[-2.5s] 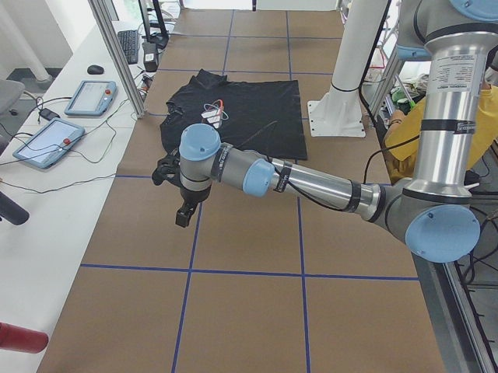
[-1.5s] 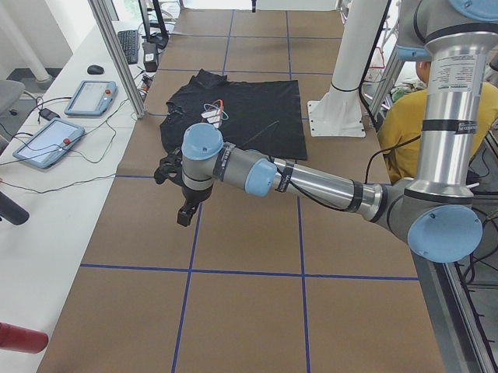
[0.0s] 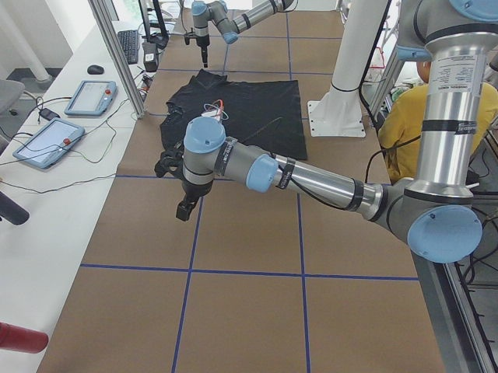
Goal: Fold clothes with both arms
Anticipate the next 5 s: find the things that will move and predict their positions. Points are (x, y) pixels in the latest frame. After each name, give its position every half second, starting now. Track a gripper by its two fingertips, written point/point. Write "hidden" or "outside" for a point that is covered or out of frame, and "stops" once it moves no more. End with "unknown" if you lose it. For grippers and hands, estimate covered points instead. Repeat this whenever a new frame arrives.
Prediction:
robot's left gripper: (185, 217)/(201, 194) (185, 216)/(201, 193) (185, 215)/(201, 193) (185, 215)/(201, 193) (185, 215)/(201, 193) (185, 215)/(201, 193) (183, 215)/(200, 192) (181, 218)/(198, 196) (180, 202)/(195, 181) (186, 180)/(197, 162) (177, 183)/(189, 167)
robot's right gripper: (207, 68)/(207, 61) (203, 72)/(202, 65) (203, 73)/(203, 67) (203, 71)/(203, 71) (202, 70)/(202, 70) (201, 68)/(201, 68) (207, 78)/(207, 78) (208, 93)/(208, 93) (206, 99)/(207, 98) (209, 98)/(213, 92) (225, 85)/(228, 80)

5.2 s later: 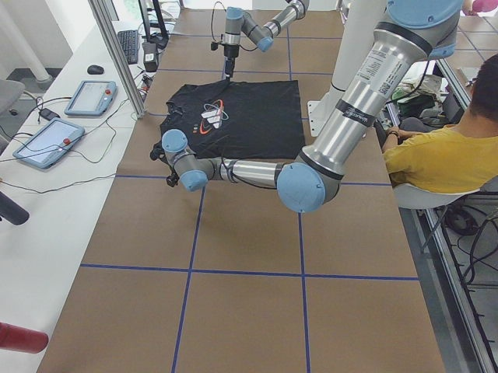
robot's left gripper: (176, 183)/(187, 168) (177, 180)/(185, 169) (179, 178)/(186, 169) (182, 178)/(187, 170) (184, 177)/(186, 173) (187, 161)/(187, 161) (196, 132)/(196, 131) (189, 126)/(189, 126) (189, 127)/(191, 118) (197, 123)/(200, 105) (202, 126)/(205, 108)
robot's right gripper: (228, 82)/(231, 78) (229, 81)/(232, 77) (229, 82)/(232, 78) (229, 82)/(232, 78) (230, 82)/(232, 78) (230, 82)/(232, 78) (230, 81)/(233, 77) (231, 82)/(233, 78) (231, 81)/(234, 77) (248, 84)/(253, 80) (275, 83)/(281, 78)

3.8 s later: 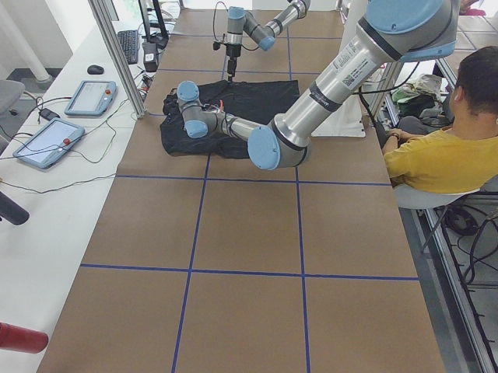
robot's left gripper: (188, 128)/(190, 123) (192, 122)/(196, 106) (202, 125)/(205, 107) (203, 130)/(206, 112) (204, 133)/(206, 116) (204, 134)/(206, 116) (204, 135)/(206, 117) (204, 137)/(206, 119) (204, 138)/(206, 121) (207, 138)/(209, 120) (241, 137)/(237, 120)
robot's right gripper: (231, 81)/(233, 77) (239, 83)/(244, 79) (268, 83)/(274, 78) (286, 85)/(292, 80) (289, 83)/(295, 77) (291, 83)/(296, 78) (292, 84)/(297, 78) (293, 84)/(297, 80) (295, 83)/(296, 83) (296, 80)/(297, 80) (298, 79)/(298, 79)

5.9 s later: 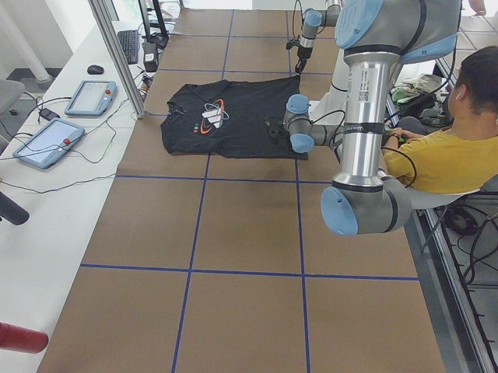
black printed t-shirt: (236, 119) (236, 119) (236, 119) (236, 119) (236, 119) (236, 118) (236, 117) (232, 116) (228, 116) (216, 117) (212, 116)
robot's left gripper: (290, 153)/(283, 138) (303, 159)/(294, 147) (309, 161)/(301, 150) (311, 161)/(304, 152) (310, 159)/(305, 152) (309, 153)/(309, 153) (310, 145)/(310, 145) (305, 124)/(305, 124) (278, 111)/(278, 111) (239, 119)/(239, 119) (207, 127)/(207, 127)
robot's right gripper: (298, 79)/(298, 79) (298, 79)/(298, 79) (298, 79)/(298, 79) (298, 79)/(298, 79) (298, 79)/(298, 79) (298, 79)/(298, 78) (298, 77)/(298, 77) (300, 67)/(301, 67) (289, 59)/(289, 59) (259, 57)/(260, 57) (231, 57)/(231, 57)

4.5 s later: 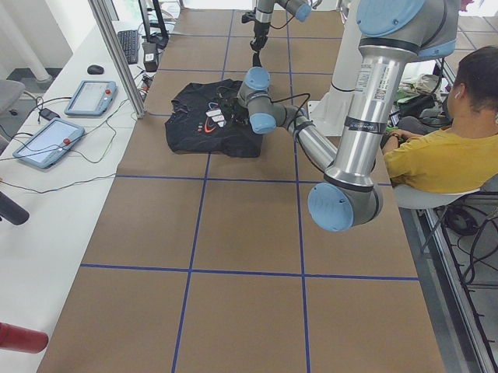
robot's left gripper: (236, 120)/(236, 120) (206, 128)/(206, 128) (190, 135)/(190, 135) (179, 140)/(179, 140) (174, 145)/(174, 145) (176, 148)/(173, 142) (177, 151)/(172, 135) (177, 148)/(172, 132) (175, 146)/(170, 130) stops
robot's right gripper: (257, 57)/(258, 57) (230, 57)/(230, 56) (216, 62)/(217, 61) (209, 71)/(209, 71) (206, 77)/(206, 76) (203, 78)/(205, 77) (212, 75)/(221, 70) (235, 81)/(244, 76) (240, 85)/(247, 80) (242, 85)/(245, 83) (252, 75)/(252, 75)

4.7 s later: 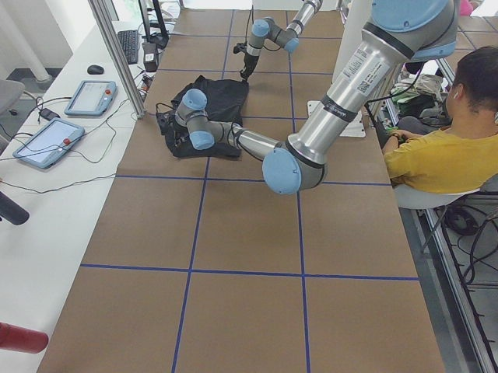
black printed t-shirt: (209, 117) (230, 110) (250, 103) (260, 100) stops
robot's left gripper: (175, 145)/(170, 129) (176, 142)/(171, 126) (184, 136)/(179, 120) (211, 143)/(207, 128) (246, 146)/(242, 132) (251, 145)/(247, 134) (251, 145)/(248, 134) (251, 144)/(248, 135) (250, 144)/(248, 138) stops
robot's right gripper: (244, 83)/(246, 82) (262, 73)/(262, 72) (305, 75)/(305, 75) (316, 75)/(316, 75) stops

